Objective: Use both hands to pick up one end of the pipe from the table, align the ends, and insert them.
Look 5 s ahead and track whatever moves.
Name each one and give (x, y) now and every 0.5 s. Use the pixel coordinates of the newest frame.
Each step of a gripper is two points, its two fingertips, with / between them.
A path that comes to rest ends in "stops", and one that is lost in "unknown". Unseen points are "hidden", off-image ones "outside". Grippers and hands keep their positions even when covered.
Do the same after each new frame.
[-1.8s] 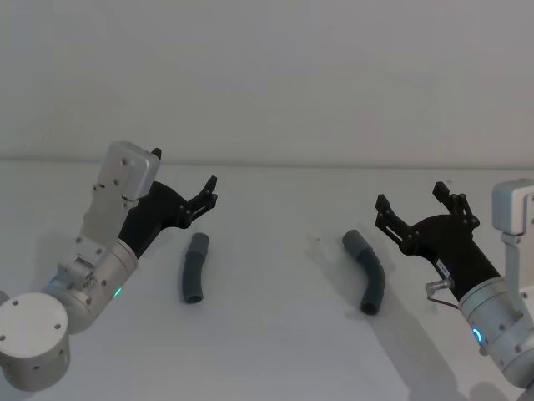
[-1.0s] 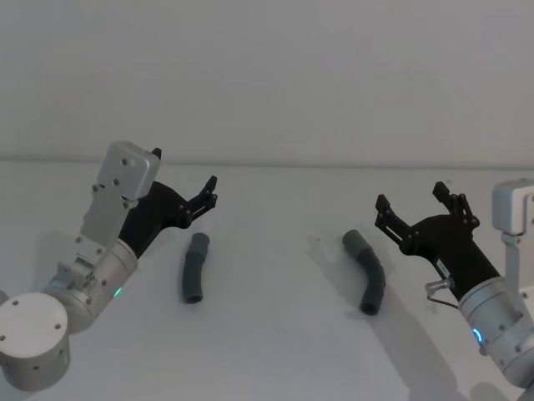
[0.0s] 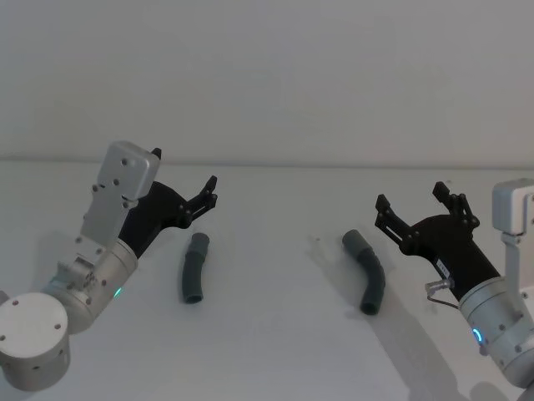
robot's left gripper: (160, 152)/(213, 181) (160, 152)/(213, 181) (160, 152)/(213, 181) (161, 158)/(213, 187) (156, 184)/(205, 214) (158, 205)/(205, 236) (161, 218)/(206, 249) (165, 227)/(211, 255) (166, 232)/(211, 258) (165, 235)/(211, 260) (170, 237)/(215, 261)

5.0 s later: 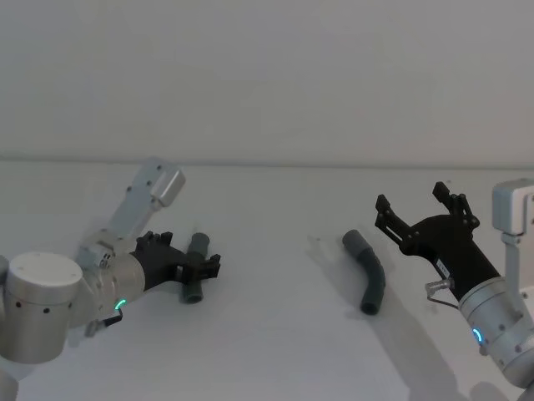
robot's left gripper: (170, 237)/(215, 261) (175, 240)/(217, 263) (185, 245)/(209, 259) (188, 248)/(206, 258) stops
robot's right gripper: (381, 196)/(437, 183) (381, 196)/(437, 183) (381, 196)/(437, 183) (381, 196)/(437, 183) (381, 196)/(437, 183) (372, 210)/(427, 192) (356, 240)/(407, 216) (354, 250)/(403, 231) (351, 251)/(399, 235) (345, 256)/(392, 239) (344, 260)/(391, 245)

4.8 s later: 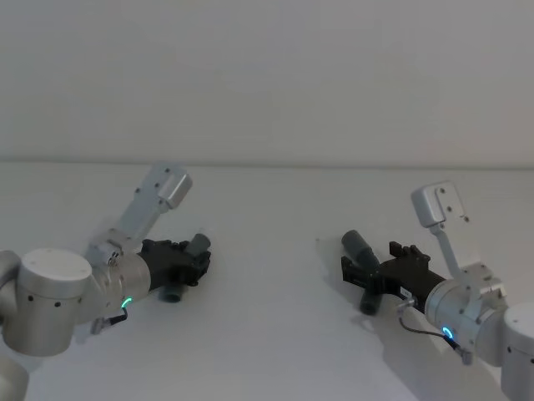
gray hose with white connector: (188, 263) (188, 263) (188, 263) (188, 263) (187, 262) (190, 251) (201, 228) (214, 213) (222, 216) (232, 224) (242, 242)
gray corrugated hose: (368, 269) (368, 269) (369, 269) (371, 268) (373, 268) (375, 262) (382, 245) (393, 233) (400, 250) (399, 279) (399, 279)
robot's left gripper: (188, 249)/(204, 258) (188, 249)/(204, 258) (188, 249)/(204, 258) (188, 249)/(204, 258) (188, 249)/(204, 258) (190, 242)/(206, 252) (205, 211)/(220, 224) (223, 195)/(236, 210) (230, 200)/(241, 217) (243, 207)/(253, 225) (257, 229)/(264, 249)
robot's right gripper: (344, 259)/(390, 243) (346, 261)/(392, 247) (351, 261)/(388, 251) (363, 259)/(378, 255) (367, 258)/(375, 256) (367, 254)/(375, 252) (372, 235)/(381, 232) (383, 219)/(391, 214) (390, 240)/(397, 232) (389, 276)/(395, 266) (390, 273)/(395, 263)

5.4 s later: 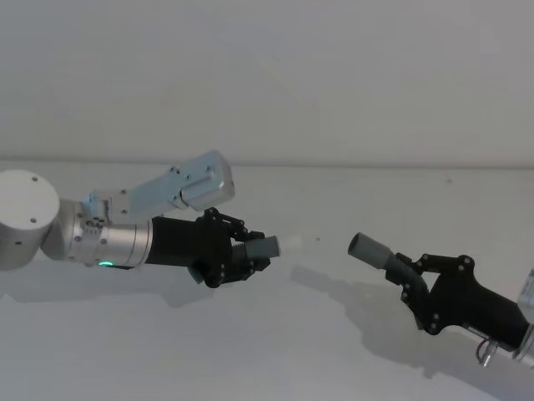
gray hose with white connector: (245, 253) (247, 256) (251, 260) (254, 263) (257, 265) (261, 268) (263, 268) (265, 271) stops
gray corrugated hose: (398, 273) (389, 288) (386, 290) (381, 294) (378, 297) (375, 293) (370, 294) (371, 292) (372, 289) (370, 298) (364, 307)
robot's left gripper: (262, 242)/(266, 263) (263, 245)/(266, 267) (267, 251)/(269, 273) (271, 254)/(272, 276) (275, 256)/(275, 278) (279, 260)/(279, 282) (281, 260)/(281, 282) (283, 263)/(283, 285) (284, 267)/(283, 288) stops
robot's right gripper: (389, 267)/(395, 257) (379, 283)/(384, 273) (374, 288)/(379, 277) (371, 290)/(376, 279) (367, 294)/(371, 283) (364, 291)/(368, 280) (359, 292)/(364, 281) (359, 290)/(364, 279) (361, 286)/(366, 276) (358, 295)/(362, 284) (350, 308)/(354, 297)

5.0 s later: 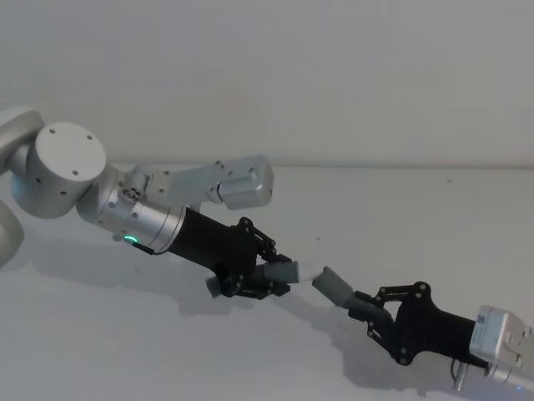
gray hose with white connector: (265, 275) (260, 294) (254, 295) (253, 289) (252, 290) (250, 291) (247, 291) (248, 288) (249, 285) (251, 286) (253, 288)
robot's left gripper: (288, 267)/(286, 288) (285, 286)/(281, 307) (275, 290)/(271, 311) (273, 283)/(269, 304) (276, 285)/(271, 305) (271, 286)/(266, 307) (266, 288)/(261, 309) (265, 286)/(259, 306) (267, 282)/(261, 302) (270, 285)/(264, 305) (273, 286)/(266, 306)

